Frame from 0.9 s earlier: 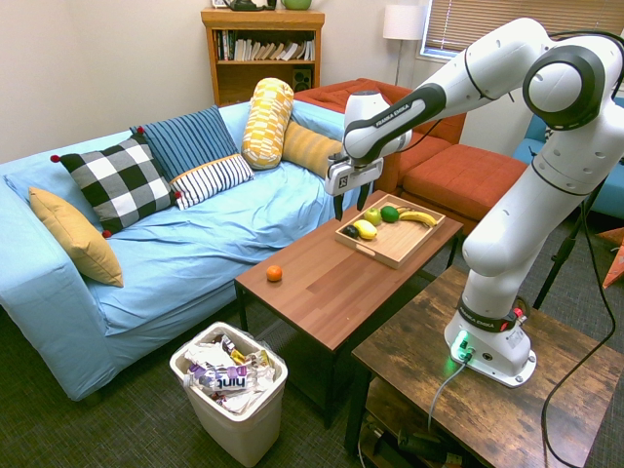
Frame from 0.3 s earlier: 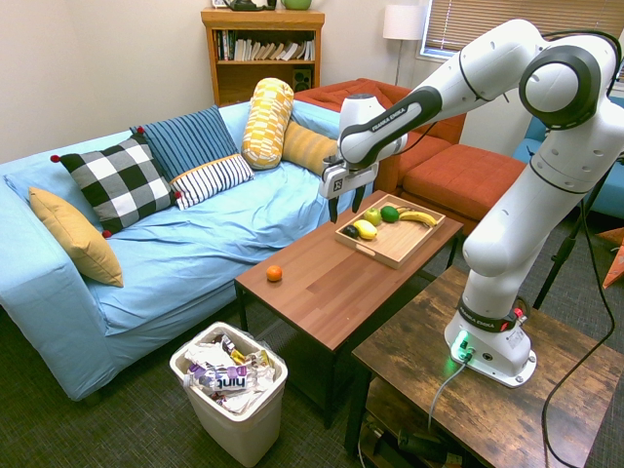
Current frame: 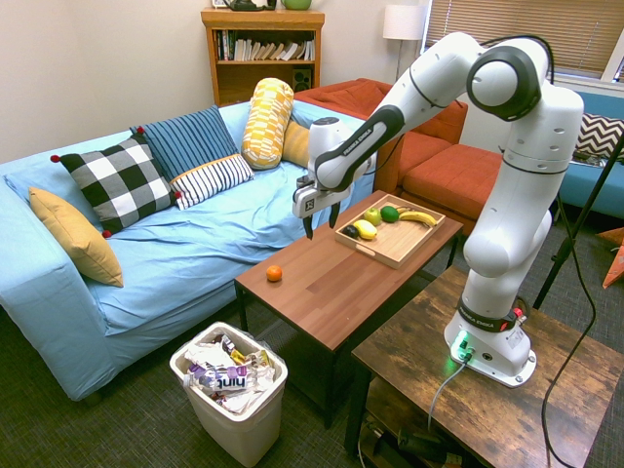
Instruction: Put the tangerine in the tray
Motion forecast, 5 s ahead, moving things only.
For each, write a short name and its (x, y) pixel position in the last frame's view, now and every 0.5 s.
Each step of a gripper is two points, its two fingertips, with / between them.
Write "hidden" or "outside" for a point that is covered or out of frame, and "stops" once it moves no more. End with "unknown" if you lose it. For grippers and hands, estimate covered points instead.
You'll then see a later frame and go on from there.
orange tangerine: (274, 274) (274, 274) (274, 274) (274, 274) (275, 274) (275, 270) (325, 224) (382, 211) (399, 221) (399, 230) (397, 233)
robot gripper: (310, 239)/(331, 228) (277, 261)/(298, 249) (263, 273)/(285, 261) (264, 279)/(285, 268) (268, 281)/(284, 272) (270, 277)/(282, 269) (320, 230)/(332, 223) (376, 215)/(388, 211) (393, 226)/(405, 222) (393, 235)/(405, 230) (391, 238)/(403, 233)

